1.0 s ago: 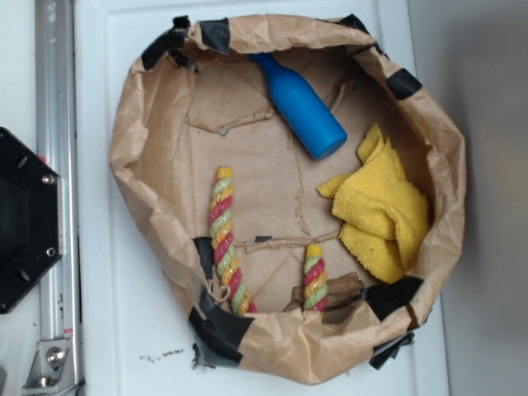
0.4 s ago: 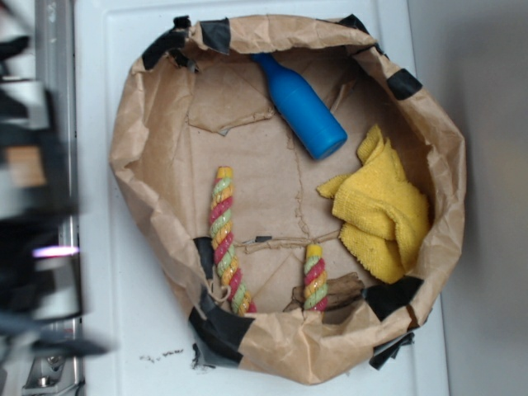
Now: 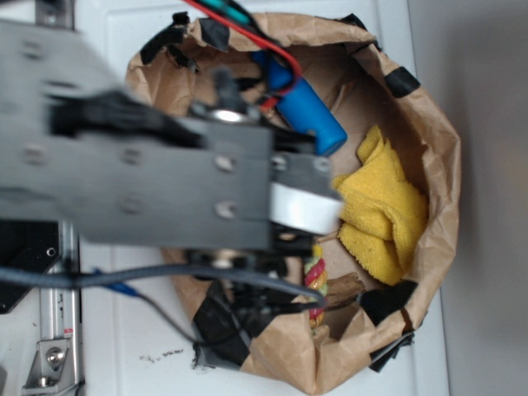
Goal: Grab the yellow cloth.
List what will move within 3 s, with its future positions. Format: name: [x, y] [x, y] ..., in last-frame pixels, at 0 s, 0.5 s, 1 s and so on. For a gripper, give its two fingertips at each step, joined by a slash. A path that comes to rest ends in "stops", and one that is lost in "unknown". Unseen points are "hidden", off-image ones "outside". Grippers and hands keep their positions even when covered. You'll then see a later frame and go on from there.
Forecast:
yellow cloth: [382, 210] [382, 210] [382, 210] [382, 210] [382, 210] [381, 210] [361, 208]
robot gripper: [266, 276]/[262, 120] [309, 266]/[310, 117] [324, 247]/[321, 98] [341, 243]/[342, 98] [375, 272]/[383, 140] [378, 243]/[381, 177] [360, 228]/[361, 196]

